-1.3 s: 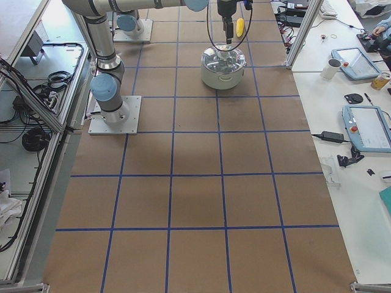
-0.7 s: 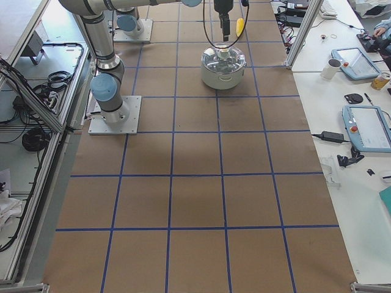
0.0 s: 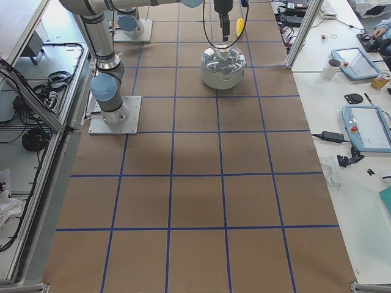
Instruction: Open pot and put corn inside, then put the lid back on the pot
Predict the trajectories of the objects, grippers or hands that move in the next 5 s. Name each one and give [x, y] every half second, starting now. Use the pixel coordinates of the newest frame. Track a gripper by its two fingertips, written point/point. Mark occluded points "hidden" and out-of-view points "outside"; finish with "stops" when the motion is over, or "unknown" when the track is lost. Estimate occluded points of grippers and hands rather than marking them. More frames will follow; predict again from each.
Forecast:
robot's left gripper: outside [221, 4]/[233, 6] [228, 13]/[240, 15] [232, 16]/[244, 17] [233, 22]/[245, 22] [232, 25]/[243, 26] [231, 27]/[243, 28] [232, 29]/[241, 29] [234, 25]/[240, 25] [232, 12]/[237, 12] [231, 5]/[236, 5]
robot's right gripper: [223, 28]/[226, 41] [223, 29]/[226, 41] [227, 30]/[229, 42] [235, 28]/[237, 40] [235, 33]/[236, 44] [230, 38]/[230, 49] [226, 44]/[226, 54] [224, 47]/[225, 57] [225, 51]/[225, 57] [227, 47]/[228, 53] [229, 46]/[230, 52]

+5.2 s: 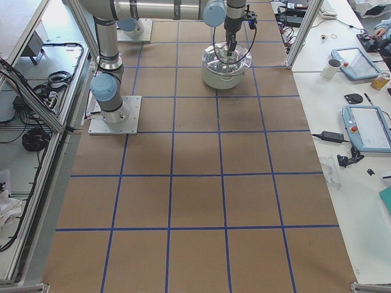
glass pot lid: [227, 59] [227, 68] [227, 78] [227, 85] [227, 85] [227, 86] [227, 86] [228, 80] [229, 72] [230, 65] [229, 58]
yellow corn cob: hidden hidden hidden [223, 41] [221, 49] [220, 55] [221, 58] [221, 60] [221, 62] stops
robot's left gripper: [231, 5]/[236, 5] [228, 16]/[234, 15] [226, 27]/[231, 26] [224, 40]/[229, 39] [221, 48]/[226, 48] [220, 55]/[225, 55] [219, 53]/[228, 53] [217, 47]/[231, 46] [215, 40]/[227, 41] [221, 22]/[231, 24] outside/[227, 0]
robot's right gripper: [228, 49]/[229, 56] [228, 63]/[231, 71] [229, 72]/[232, 79] [229, 73]/[232, 81] [228, 74]/[232, 82] [228, 74]/[231, 82] [228, 74]/[231, 82] [228, 74]/[231, 81] [231, 67]/[233, 75] [232, 54]/[234, 61] [233, 46]/[234, 52]

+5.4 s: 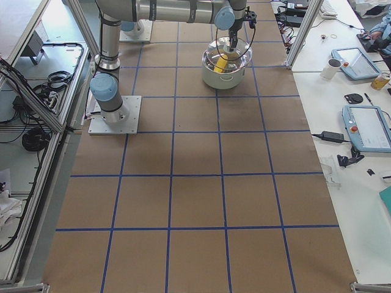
robot's right gripper: [231, 45]/[231, 51] [229, 46]/[230, 52] [227, 47]/[228, 53] [226, 48]/[226, 54] [226, 49]/[226, 55] [224, 50]/[225, 56] [226, 50]/[226, 56] [226, 47]/[227, 56] [230, 42]/[232, 53] [227, 34]/[230, 46] [221, 31]/[225, 44]

